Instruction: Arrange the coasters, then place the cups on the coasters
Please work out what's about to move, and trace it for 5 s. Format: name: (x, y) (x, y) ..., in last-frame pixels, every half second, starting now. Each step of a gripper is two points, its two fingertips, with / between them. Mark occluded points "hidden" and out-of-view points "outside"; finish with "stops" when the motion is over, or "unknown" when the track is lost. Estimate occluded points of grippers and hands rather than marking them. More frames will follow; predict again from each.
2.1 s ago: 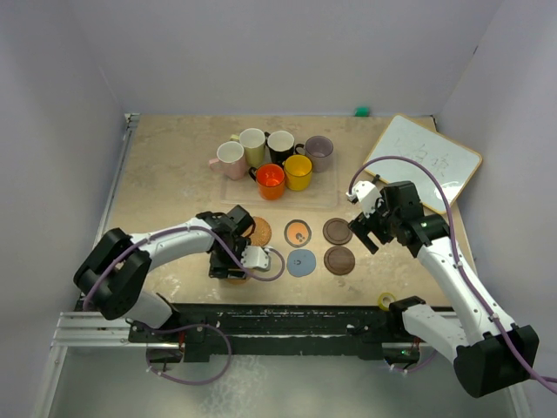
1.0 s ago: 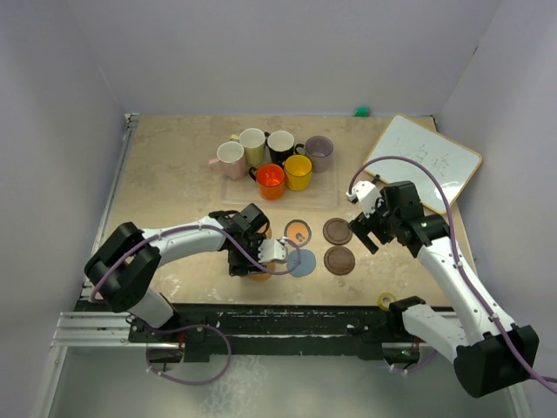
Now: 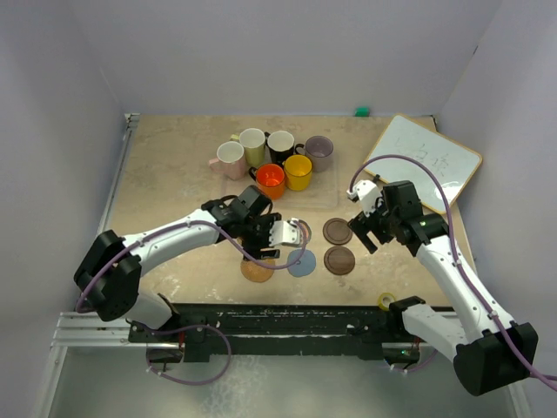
pink mug: (231, 160) (231, 160) (231, 160) (231, 160) (231, 160) (231, 160) (231, 160) (232, 161) (229, 163) (231, 171) (239, 197)
robot's left gripper: (267, 237)/(265, 259) (248, 190)/(258, 208) (215, 151)/(234, 165) (208, 139)/(227, 149) (218, 138)/(229, 145) (222, 144)/(230, 149) (227, 150)/(231, 153) (228, 151)/(229, 152) (225, 153)/(226, 154) (223, 157)/(225, 158) (240, 207)/(241, 208)
robot's right gripper: (363, 240)/(384, 219) (358, 213)/(381, 191) (344, 199)/(366, 178) (341, 201)/(362, 179) (341, 202)/(362, 180) stops

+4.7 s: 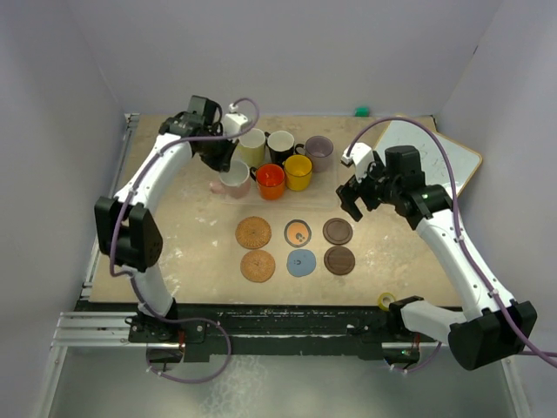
pink mug: (234, 179) (242, 206) (249, 233) (254, 251) stops
robot's left gripper: (228, 168)/(230, 170) (243, 221)/(245, 223) (250, 233)/(251, 234) (250, 239)/(251, 241) (251, 240)/(252, 242) (250, 239)/(253, 242) (249, 235)/(256, 245) (251, 209)/(263, 227) (235, 158)/(252, 173) (230, 128)/(246, 140) (238, 120)/(251, 131)

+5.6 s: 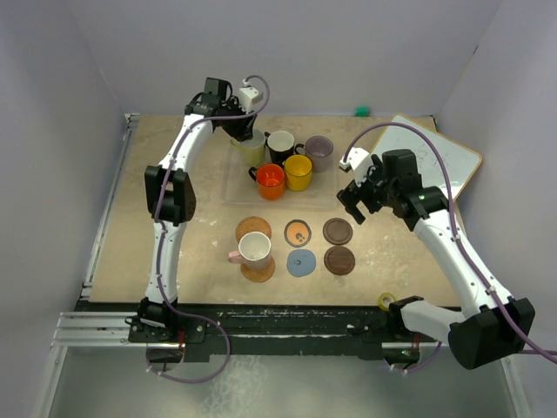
pale green mug: (252, 146) (249, 148) (245, 151) (240, 154) (229, 155) (225, 151) (265, 185) (297, 220) (303, 239) (305, 247) (303, 250)
robot's left gripper: (245, 130)/(253, 137) (245, 139)/(248, 141) (239, 147)/(241, 148) (233, 152)/(234, 153) (221, 150)/(223, 151) (214, 146)/(217, 147) (258, 178)/(260, 180) (291, 211)/(293, 213) (298, 233)/(300, 235) (295, 243)/(298, 244) (293, 245)/(295, 246)
robot's right gripper: (347, 208)/(367, 184) (347, 209)/(367, 185) (346, 210)/(367, 186) (346, 210)/(367, 186) (346, 210)/(367, 186) (346, 210)/(367, 186) (352, 202)/(376, 181) (371, 194)/(399, 178) stops

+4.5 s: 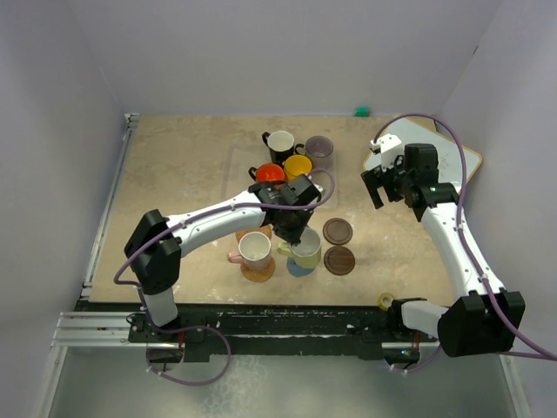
robot's left gripper: (295, 243)/(298, 244) (293, 245)/(295, 246) (291, 245)/(294, 247) (290, 246)/(292, 247) (291, 246)/(293, 247) (292, 246)/(296, 248) (292, 246)/(297, 248) (291, 241)/(299, 246) (289, 234)/(307, 244) (283, 193)/(302, 206) (265, 141)/(284, 159)

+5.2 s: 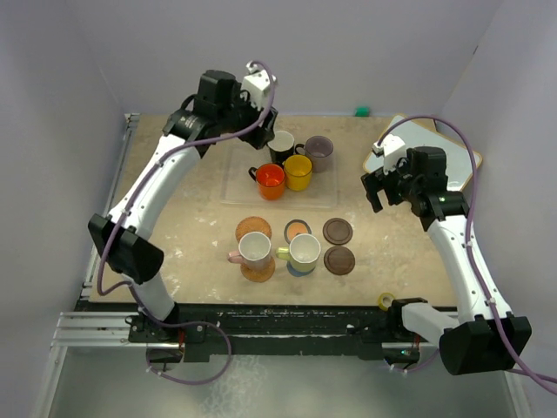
black mug with white inside: (280, 147) (280, 147) (280, 147) (280, 147) (279, 146) (278, 146) (278, 145) (276, 143) (274, 139) (266, 129) (255, 127)
robot's left gripper: (255, 121)/(275, 137) (265, 113)/(279, 126) (276, 121)/(288, 129) (277, 131)/(288, 138) (270, 139)/(280, 145) (268, 141)/(276, 145) (270, 139)/(275, 142) (273, 139)/(274, 140) (269, 135)/(271, 136) (258, 120)/(259, 121) (244, 119)/(246, 119)
robot's right gripper: (368, 195)/(396, 178) (367, 196)/(394, 178) (366, 196)/(394, 179) (366, 196)/(394, 179) (366, 197)/(393, 180) (366, 197)/(393, 180) (366, 197)/(393, 180) (366, 197)/(393, 180) (365, 197)/(392, 180) (358, 183)/(385, 167) (309, 139)/(333, 126)

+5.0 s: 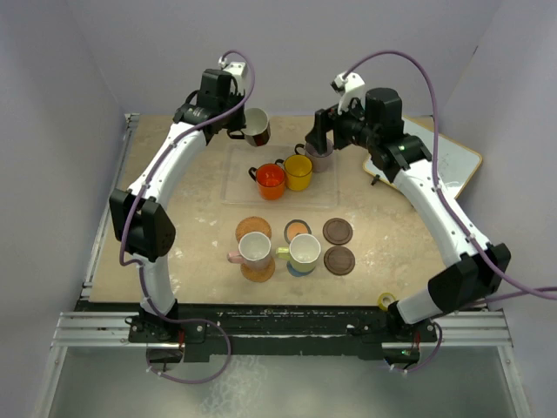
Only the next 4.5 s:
black mug with white inside: (255, 127) (268, 140) (276, 143) (281, 146) (283, 150) (286, 153) (304, 163) (339, 202) (347, 219) (347, 234)
robot's left gripper: (244, 119)/(246, 120) (257, 133)/(259, 133) (263, 136)/(265, 136) (268, 138)/(270, 138) (271, 139)/(273, 139) (274, 135)/(280, 136) (263, 132)/(279, 139) (243, 145)/(260, 157) (239, 148)/(257, 161) (239, 146)/(256, 160)
robot's right gripper: (307, 136)/(330, 124) (276, 134)/(295, 128) (283, 138)/(298, 133) (284, 141)/(295, 138) (291, 144)/(294, 143) (294, 147)/(297, 146) (313, 155)/(316, 154) (349, 192)/(351, 190) (364, 221)/(366, 219) (355, 230)/(357, 228)

